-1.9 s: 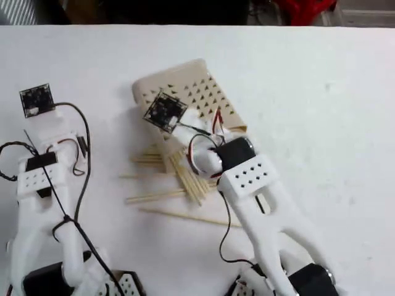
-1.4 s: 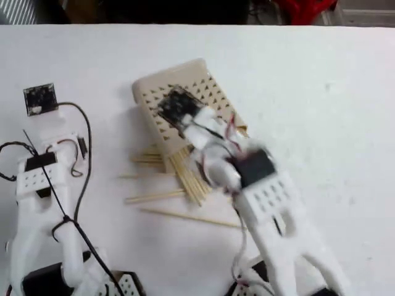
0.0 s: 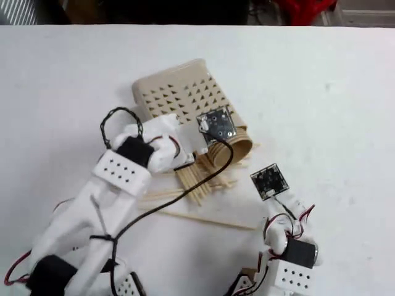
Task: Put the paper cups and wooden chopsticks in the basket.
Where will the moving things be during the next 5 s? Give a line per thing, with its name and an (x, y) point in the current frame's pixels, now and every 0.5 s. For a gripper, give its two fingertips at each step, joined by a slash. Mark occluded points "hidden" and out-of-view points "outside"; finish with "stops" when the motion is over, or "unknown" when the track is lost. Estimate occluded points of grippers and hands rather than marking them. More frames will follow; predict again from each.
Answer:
beige perforated basket: (186, 111) (183, 104) (180, 97) (177, 91) (178, 91) (167, 90) (160, 89) (143, 91) (109, 101) (93, 104) (91, 104)
stack of brown paper cups: (223, 136) (218, 127) (214, 119) (214, 111) (215, 81) (189, 47) (174, 40) (149, 38) (102, 48) (88, 53) (86, 53)
bundle of wooden chopsticks: (181, 157) (177, 146) (173, 135) (170, 127) (175, 111) (169, 90) (162, 82) (145, 80) (109, 88) (89, 90) (86, 90)
left gripper: (184, 151)/(175, 131) (178, 140)/(173, 127) (172, 129)/(170, 123) (170, 121)/(167, 116) (173, 100)/(168, 95) (156, 74)/(151, 70) (145, 67)/(140, 64) (125, 68)/(119, 65) (85, 80)/(78, 78) (68, 88)/(60, 85) outside

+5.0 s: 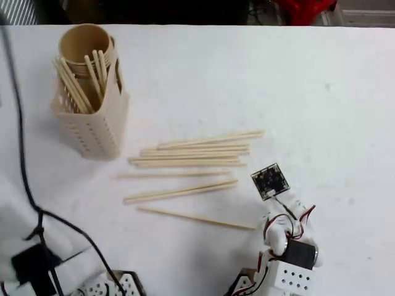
wooden chopstick: (197, 218) (197, 218) (197, 218) (197, 218) (197, 217) (196, 213) (150, 143) (105, 73) (71, 40) (66, 70) (71, 94)
left gripper: outside (5, 170)/(0, 163) (47, 184)/(36, 183) (51, 186)/(41, 186) stops
right gripper: (272, 220)/(279, 216) (260, 217)/(268, 212) (235, 207)/(242, 196) (211, 224)/(213, 208) (206, 222)/(208, 213) (205, 218)/(206, 213) (154, 148)/(158, 143) (104, 79)/(111, 73) (71, 50)/(79, 45) (69, 72)/(78, 64) (106, 84)/(119, 73)

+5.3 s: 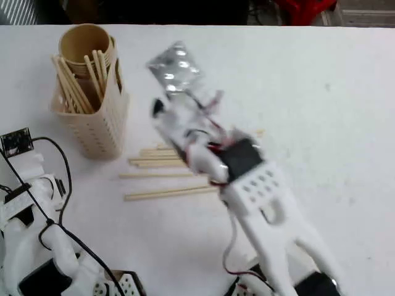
wooden chopstick: (181, 191) (181, 191) (181, 191) (181, 191) hidden (149, 91) (120, 73) (72, 43) (66, 54) (71, 75) (75, 92)
right gripper: (157, 100)/(170, 91) (162, 132)/(170, 123) (166, 163)/(170, 155) (170, 195)/(170, 187) (173, 182)/(174, 176) (155, 125)/(160, 120) (109, 67)/(117, 62) (54, 30)/(63, 25) (65, 50)/(75, 43) (91, 84)/(104, 76) (119, 121)/(131, 111)

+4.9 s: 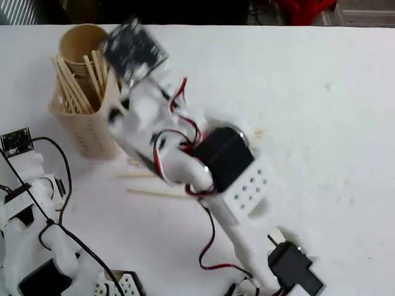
wooden chopstick: (184, 196) hidden hidden hidden hidden (141, 85) (89, 56) (66, 71) (73, 94) stops
right gripper: (113, 112)/(127, 102) (143, 161)/(150, 148) (167, 199)/(169, 186) (165, 189)/(166, 182) (152, 145)/(156, 139) (139, 101)/(146, 96) (78, 50)/(86, 45) (39, 30)/(54, 21) (91, 64)/(108, 52) (142, 110)/(154, 97) (168, 151)/(175, 137)

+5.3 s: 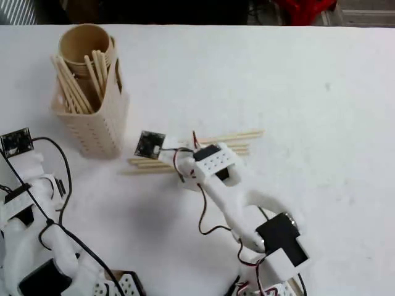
wooden chopstick: (173, 170) (174, 178) (175, 182) (174, 180) (169, 153) (150, 79) (83, 43) (48, 49) (53, 67) (73, 89) (77, 93)
wooden chopstick: (191, 165) (189, 175) (188, 181) (187, 189) (188, 193) stops
right gripper: (184, 175)/(187, 161) (181, 182)/(183, 172) (177, 186)/(179, 177) (177, 184)/(178, 179) (177, 164)/(181, 159) (157, 102)/(164, 98) (82, 54)/(90, 49) (44, 52)/(52, 46) (52, 67)/(62, 60) (75, 80)/(88, 71) (151, 162)/(157, 148)

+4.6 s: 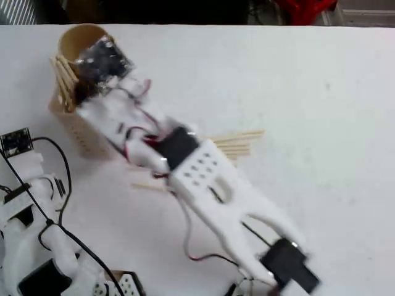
wooden chopstick: (188, 193) (188, 193) (188, 193) (188, 194) (156, 153) (104, 85) (59, 41) (38, 35) (53, 58) (75, 94) (75, 94)
right gripper: (79, 83)/(93, 73) (169, 181)/(173, 166) (173, 194)/(176, 184) (174, 194)/(176, 187) (146, 154)/(150, 148) (99, 88)/(105, 82) (50, 38)/(57, 32) (16, 20)/(26, 13) (26, 28)/(39, 19) (91, 71)/(105, 60) (165, 111)/(175, 100)

